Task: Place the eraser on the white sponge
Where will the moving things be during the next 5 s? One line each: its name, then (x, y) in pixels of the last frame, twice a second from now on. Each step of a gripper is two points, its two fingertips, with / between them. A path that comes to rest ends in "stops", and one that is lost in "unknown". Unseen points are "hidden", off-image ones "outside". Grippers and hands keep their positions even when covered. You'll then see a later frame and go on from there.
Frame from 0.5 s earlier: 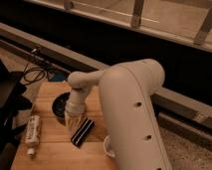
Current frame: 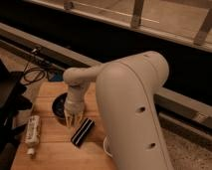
black and white striped eraser: (83, 133) (85, 130) (87, 128) (88, 125) (90, 122) (92, 120) (94, 117) (96, 114) (98, 112) (100, 109) (103, 108)
robot's right gripper: (61, 129)/(85, 127) (67, 128)/(91, 124) (73, 128)/(96, 126) (80, 130)/(101, 133) (79, 131)/(100, 134) (85, 132)/(94, 134) (87, 131)/(92, 132) (85, 125)/(91, 126) (92, 112)/(99, 113) (103, 108)/(105, 108) (108, 107)/(109, 107)

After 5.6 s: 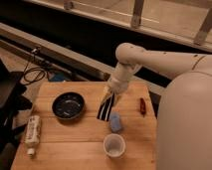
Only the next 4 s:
black and white striped eraser: (106, 107) (108, 106) (109, 107) (109, 111) (111, 117) (116, 118) (116, 119) (117, 117) (114, 114)
robot's right gripper: (109, 106)/(111, 106) (111, 105)/(112, 105) (111, 104)/(113, 105) (112, 109)/(113, 109) (113, 116)/(114, 116) (118, 116)/(122, 117) (112, 115)/(124, 120) (112, 113)/(124, 118) (110, 111)/(122, 115)

